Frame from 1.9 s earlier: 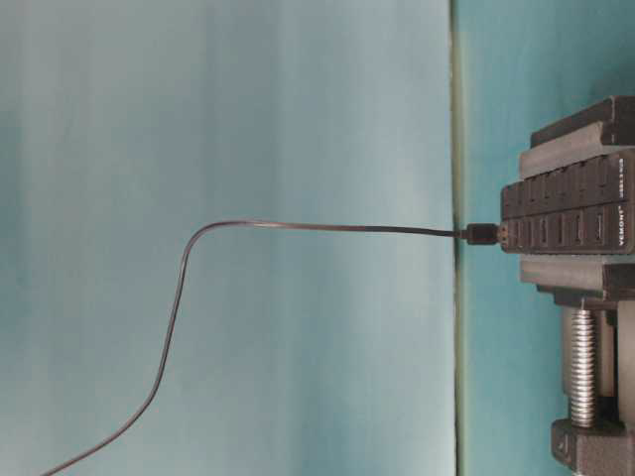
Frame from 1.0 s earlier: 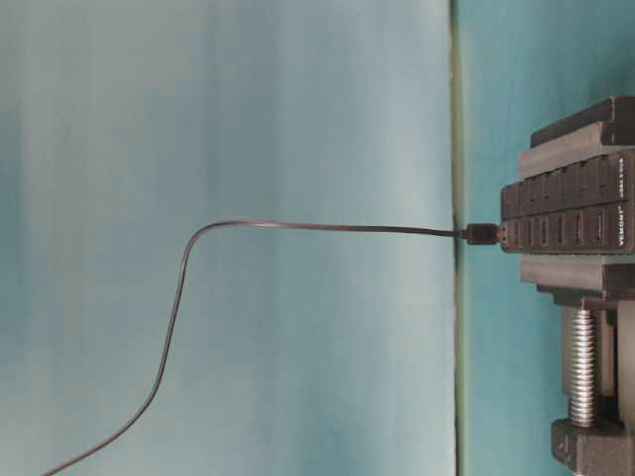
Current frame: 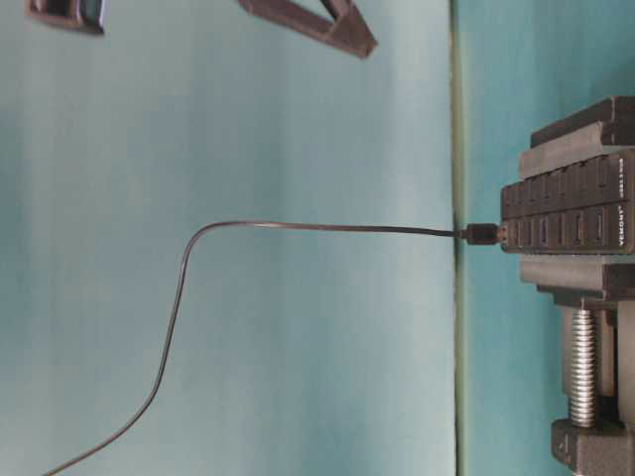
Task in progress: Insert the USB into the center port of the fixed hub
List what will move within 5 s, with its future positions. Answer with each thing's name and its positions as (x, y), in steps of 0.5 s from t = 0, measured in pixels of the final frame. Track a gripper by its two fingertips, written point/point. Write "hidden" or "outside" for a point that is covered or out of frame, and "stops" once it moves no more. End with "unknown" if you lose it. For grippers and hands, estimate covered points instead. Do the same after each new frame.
black USB plug with cable: (486, 234) (486, 234) (486, 234) (486, 234) (486, 234) (486, 234) (486, 234) (486, 234) (486, 234) (474, 236) (445, 238)
black robot gripper: (372, 51)/(367, 51) (389, 124)/(384, 123) (416, 170)/(411, 169) (443, 194)/(438, 194) (454, 202)/(449, 203) (464, 216)/(441, 215) (488, 229)/(444, 227) (496, 239)/(458, 236) (488, 240)/(469, 237) (469, 243)/(463, 239) (440, 245)/(435, 241)

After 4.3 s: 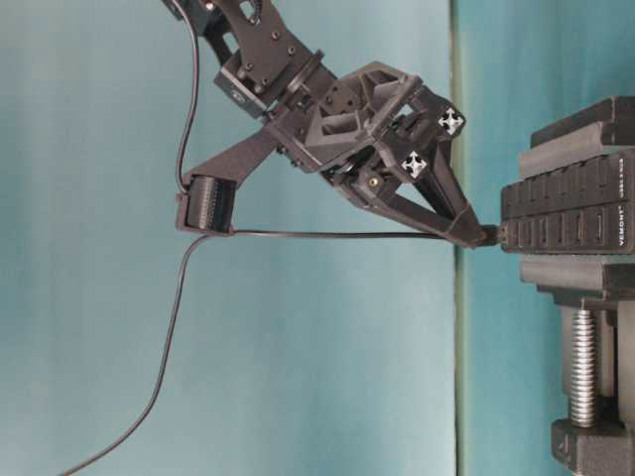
black USB plug with cable: (486, 235) (458, 237) (430, 240) (416, 242) (414, 241) (437, 233) (459, 226) (479, 227) (503, 227) (511, 229) (517, 231)
black robot gripper: (481, 242)/(475, 238) (453, 244)/(447, 240) (425, 246)/(420, 242) (410, 248)/(406, 244) (407, 248)/(403, 244) (429, 240)/(424, 236) (450, 233)/(444, 230) (470, 234)/(464, 231) (495, 234)/(488, 231) (503, 236)/(496, 233) (510, 238)/(503, 234)

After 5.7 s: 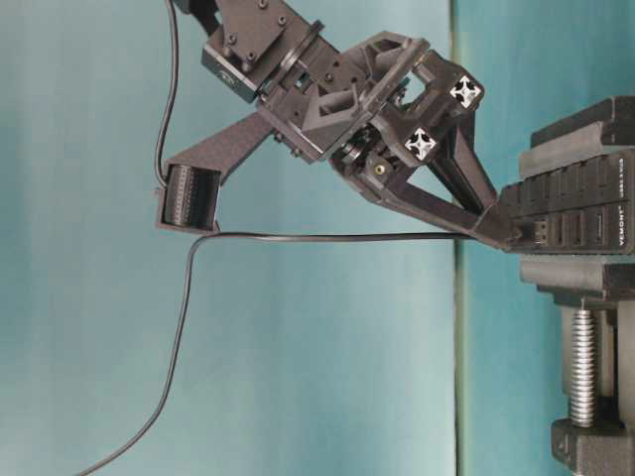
black robot gripper: (516, 243)/(509, 238) (517, 243)/(510, 238) (520, 242)/(512, 237) (524, 241)/(516, 236) (528, 239)/(520, 235) (532, 241)/(523, 237) (533, 242)/(524, 237) (545, 242)/(512, 236) (546, 245)/(505, 239) (544, 249)/(499, 243) (525, 230)/(480, 227)

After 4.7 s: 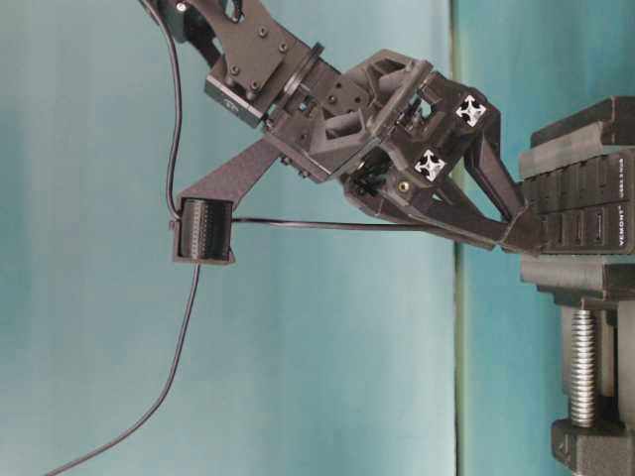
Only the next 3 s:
black robot gripper: (543, 251)/(497, 245) (513, 216)/(469, 215) (483, 181)/(441, 186) (475, 171)/(434, 179) (464, 171)/(425, 178) (465, 168)/(426, 176) (468, 165)/(429, 174)

